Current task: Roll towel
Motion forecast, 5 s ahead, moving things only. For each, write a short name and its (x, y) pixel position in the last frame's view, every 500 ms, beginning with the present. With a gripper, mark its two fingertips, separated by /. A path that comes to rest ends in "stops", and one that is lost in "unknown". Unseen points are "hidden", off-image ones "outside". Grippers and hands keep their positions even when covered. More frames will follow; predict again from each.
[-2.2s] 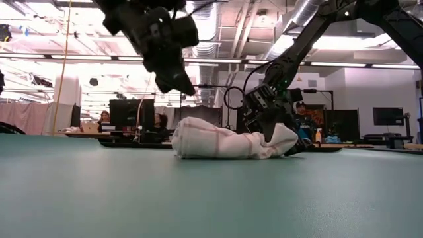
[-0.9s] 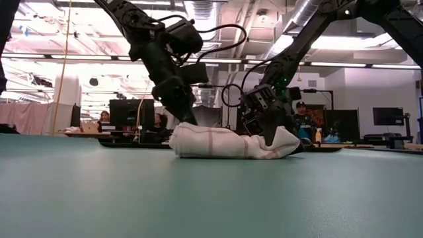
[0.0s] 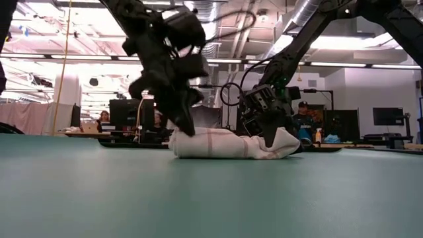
white towel with red stripes: (233, 144) (235, 145) (238, 146) (233, 145) (232, 145) (229, 146) (224, 146) (220, 147) stops
robot's left gripper: (194, 131)/(194, 131) (197, 134)/(197, 134) (194, 150)/(194, 150) (186, 161)/(186, 161) (185, 162)/(185, 162) (178, 163)/(178, 163) (171, 163)/(171, 163) stops
robot's right gripper: (265, 156)/(268, 162) (264, 157)/(268, 163) (265, 161)/(268, 165) (264, 151)/(264, 153) (270, 148)/(270, 152) (264, 116)/(259, 124) (253, 127)/(246, 131) (264, 158)/(262, 158) (275, 165)/(275, 166) (276, 145)/(277, 146) (256, 128)/(251, 126)

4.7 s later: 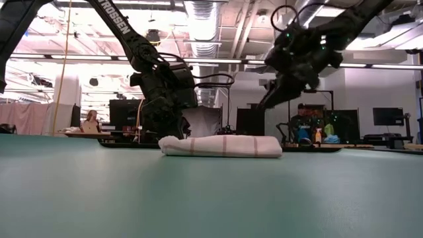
white towel with red stripes: (221, 146) (219, 147) (208, 147) (208, 147) (208, 147) (208, 147) (208, 147) (204, 148) (201, 148) (211, 148) (214, 143)
robot's left gripper: (168, 164)/(168, 164) (168, 164)/(168, 164) (164, 144)/(164, 144) (192, 113)/(192, 113) (178, 152)/(178, 152) (168, 163)/(168, 163) (168, 163)/(168, 163) (166, 165)/(166, 165) (164, 166)/(164, 166) (160, 163)/(160, 163) (155, 159)/(155, 159)
robot's right gripper: (259, 111)/(255, 112) (258, 148)/(255, 147) (259, 177)/(257, 177) (257, 176)/(255, 175) (254, 174)/(253, 174) (248, 132)/(247, 132) (252, 144)/(241, 137) (259, 184)/(249, 176) (255, 182)/(252, 177) (266, 162)/(266, 162) (260, 142)/(260, 143)

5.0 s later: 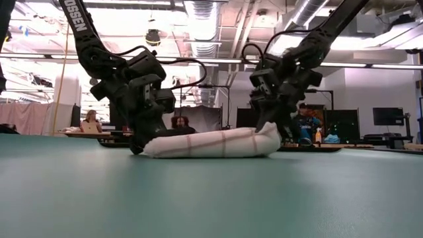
white towel with red stripes: (214, 143) (222, 143) (227, 143) (225, 143) (223, 143) (214, 143) stops
robot's left gripper: (155, 159)/(155, 159) (158, 139)/(158, 139) (186, 119)/(186, 119) (195, 142)/(195, 142) (170, 162)/(170, 162) (157, 162)/(157, 162) (153, 147)/(153, 147) (168, 101)/(168, 101) (212, 92)/(212, 92) (200, 129)/(200, 129) (208, 112)/(208, 112)
robot's right gripper: (260, 142)/(260, 143) (264, 146)/(265, 147) (264, 146)/(265, 147) (264, 144)/(265, 145) (263, 140)/(264, 141) (252, 150)/(253, 151) (256, 156)/(257, 157) (257, 159)/(258, 160) (257, 162)/(258, 163) stops

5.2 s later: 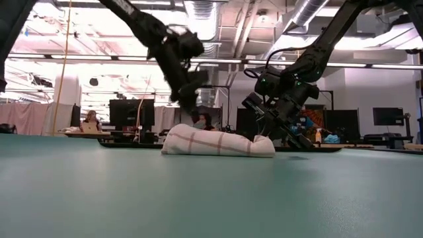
robot's left gripper: (202, 117)/(202, 117) (196, 127)/(196, 127) (178, 137)/(178, 137) (182, 136)/(182, 136) (182, 149)/(182, 149) (174, 160)/(174, 160) (176, 160)/(176, 160) (176, 160)/(176, 160) (171, 145)/(171, 145) (213, 86)/(213, 86) (196, 125)/(196, 125)
robot's right gripper: (256, 164)/(257, 165) (252, 163)/(253, 164) (251, 162)/(252, 163) (250, 162)/(251, 163) (243, 154)/(245, 157) (250, 142)/(255, 147) (235, 117)/(237, 120) (231, 135)/(232, 136) (255, 165)/(255, 165) (252, 163)/(253, 164) (251, 163)/(252, 164)

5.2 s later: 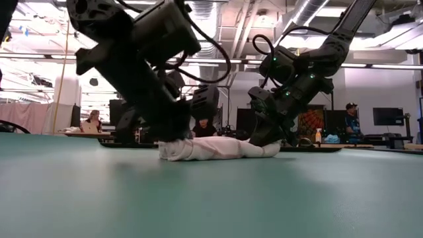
robot's left gripper: (189, 149)/(189, 149) (168, 166)/(168, 166) (162, 155)/(162, 155) (168, 153)/(168, 153) (178, 150)/(178, 150) (172, 117)/(172, 117) (161, 128)/(161, 128) (147, 158)/(147, 158) (151, 134)/(151, 134) (153, 61)/(153, 61) (141, 63)/(141, 63)
robot's right gripper: (251, 163)/(252, 164) (243, 134)/(244, 135) (223, 106)/(224, 107) (247, 125)/(248, 126) (243, 152)/(244, 152) (248, 169)/(249, 169) (248, 169)/(248, 170) (250, 174)/(251, 174) (245, 163)/(246, 163) (240, 82)/(241, 83) (279, 53)/(280, 55)

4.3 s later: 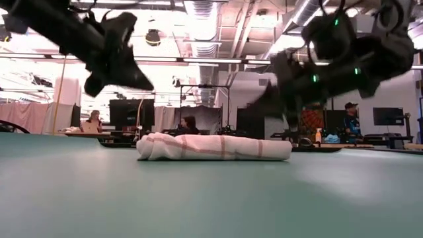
robot's left gripper: (153, 90)/(153, 90) (146, 42)/(146, 42) (135, 85)/(135, 85) (117, 64)/(117, 64) (104, 82)/(104, 82) (112, 66)/(112, 66) (111, 55)/(111, 55) (108, 62)/(108, 62) stops
robot's right gripper: (239, 122)/(239, 123) (263, 47)/(263, 48) (297, 51)/(297, 53) (327, 41)/(327, 42) (330, 80)/(331, 81) (327, 85)/(328, 86) (326, 78)/(326, 79) stops

